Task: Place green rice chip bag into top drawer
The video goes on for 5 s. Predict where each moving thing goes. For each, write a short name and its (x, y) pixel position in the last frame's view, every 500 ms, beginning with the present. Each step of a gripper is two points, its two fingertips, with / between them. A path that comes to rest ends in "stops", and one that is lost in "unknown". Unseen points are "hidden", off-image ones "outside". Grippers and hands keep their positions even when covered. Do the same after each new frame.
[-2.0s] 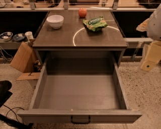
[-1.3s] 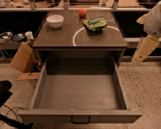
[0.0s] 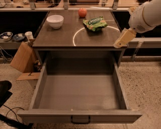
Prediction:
green rice chip bag: (95, 24) (95, 24) (95, 24) (95, 23) (93, 24) (93, 24) (93, 24) (93, 24) (93, 24) (92, 23) (91, 22)
robot gripper with cream fingers: (115, 46)/(128, 10) (101, 42)/(116, 12) (88, 37)/(103, 14) (86, 37)/(105, 19) (86, 36)/(105, 20) (85, 32)/(103, 14) (85, 31)/(103, 12) (88, 33)/(106, 16) (88, 34)/(106, 17) (87, 34)/(104, 18) (88, 32)/(101, 20)

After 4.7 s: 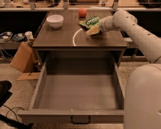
green rice chip bag: (92, 23) (91, 22) (90, 22) (91, 20) (93, 21) (99, 19) (110, 13) (113, 15) (112, 20) (127, 27) (129, 32)
robot gripper with cream fingers: (87, 34)/(103, 18) (89, 32)/(100, 21) (91, 30)/(96, 24) (94, 27)/(96, 25) (97, 24)/(98, 22) (104, 20)/(105, 17) (115, 14)/(117, 11) (118, 15)/(121, 12) (117, 20)/(120, 16) (134, 28)/(137, 23) (135, 33)/(138, 28)

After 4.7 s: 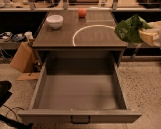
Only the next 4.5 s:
green rice chip bag: (133, 29) (127, 34) (114, 47) (98, 65) (90, 71) (88, 71) (88, 72) (88, 85) (87, 90) (86, 91)
robot gripper with cream fingers: (139, 30)/(142, 26) (133, 34)/(136, 30) (119, 48)/(122, 43) (102, 66)/(105, 62) (94, 72)/(97, 68) (92, 72)/(94, 68) (91, 73)/(94, 68) (85, 79)/(101, 62) (82, 78)/(105, 54) (81, 72)/(104, 44)

